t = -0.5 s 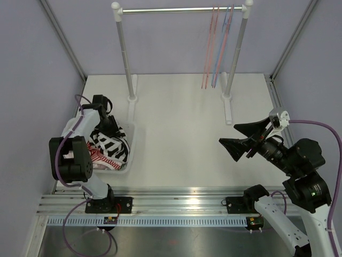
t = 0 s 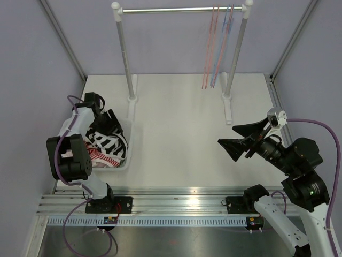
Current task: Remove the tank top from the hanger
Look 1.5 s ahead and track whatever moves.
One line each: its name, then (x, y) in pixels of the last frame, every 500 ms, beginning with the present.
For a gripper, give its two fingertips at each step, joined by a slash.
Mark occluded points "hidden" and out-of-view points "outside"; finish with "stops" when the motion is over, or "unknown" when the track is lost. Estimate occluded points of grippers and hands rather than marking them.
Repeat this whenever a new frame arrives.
red-and-white striped garment: (91, 147) (91, 145) (89, 142) (89, 140)
robot's left gripper: (111, 139)/(121, 131) (96, 124)/(113, 114) (77, 130)/(100, 124) (74, 149)/(98, 144)
robot's right gripper: (219, 139)/(233, 126) (230, 135)/(247, 127) (251, 131)/(275, 132) (263, 139)/(289, 141)

